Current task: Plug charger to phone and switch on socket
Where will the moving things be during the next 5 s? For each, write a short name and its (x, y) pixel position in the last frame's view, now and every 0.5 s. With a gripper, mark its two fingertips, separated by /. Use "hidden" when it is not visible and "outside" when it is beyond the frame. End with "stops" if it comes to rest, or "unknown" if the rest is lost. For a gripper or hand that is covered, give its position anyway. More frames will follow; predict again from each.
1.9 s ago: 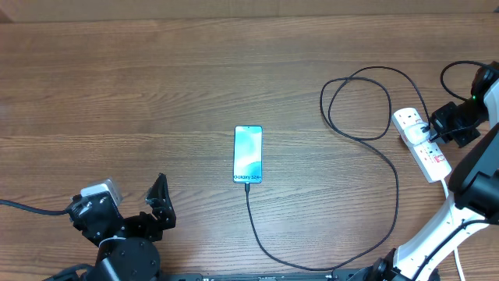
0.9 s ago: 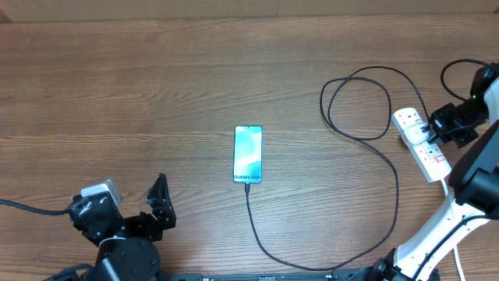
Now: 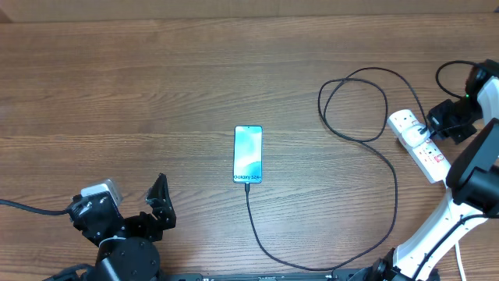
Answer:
white power strip: (419, 146) (415, 151) (415, 151) (415, 151) (415, 151) (415, 151) (415, 151) (413, 151) (409, 153) stops
white charger plug: (415, 136) (409, 142) (409, 142) (409, 142) (409, 142) (409, 142) (409, 142) (408, 143) (404, 144) stops
black charging cable: (353, 146) (349, 150) (349, 150) (349, 150) (349, 150) (349, 150) (349, 150) (348, 150) stops
robot's right gripper: (430, 138)/(430, 138) (447, 131)/(447, 131) (440, 137)/(440, 137) (434, 139)/(434, 139) (429, 157)/(429, 157) (424, 149)/(424, 149) (426, 146)/(426, 146) (426, 141)/(426, 141) (416, 142)/(416, 142) (455, 98)/(455, 98) outside

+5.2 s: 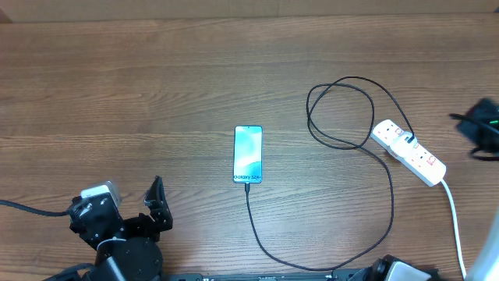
robot's left gripper: (106, 195)/(155, 182) (108, 191)/(156, 178) (108, 191)/(157, 177) (108, 191)/(157, 178) (108, 191)/(157, 178) (108, 191)/(157, 178) (133, 197)/(179, 190) (138, 200)/(183, 195) stops
robot's right gripper: (472, 128)/(472, 128) (426, 159)/(426, 159) (423, 152)/(423, 152) (417, 149)/(417, 149) (420, 143)/(420, 143) (417, 147)/(417, 147) (415, 149)/(415, 149) (446, 127)/(446, 127) (447, 111)/(493, 141) (441, 142)/(494, 166) (412, 161)/(465, 171)

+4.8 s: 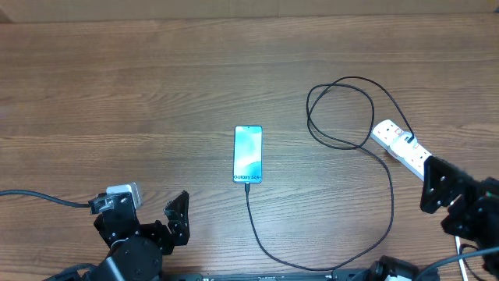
robot's left gripper: (136, 202)/(182, 197) (137, 202)/(183, 197) (137, 202)/(183, 197) (137, 202)/(183, 197) (137, 202)/(183, 197) (109, 215)/(159, 209) (107, 203)/(151, 182) (125, 168)/(160, 154) (116, 172)/(154, 161) stops
robot's right gripper: (429, 162)/(484, 179) (369, 156)/(415, 144) (350, 159)/(388, 150) (364, 155)/(400, 158) stops

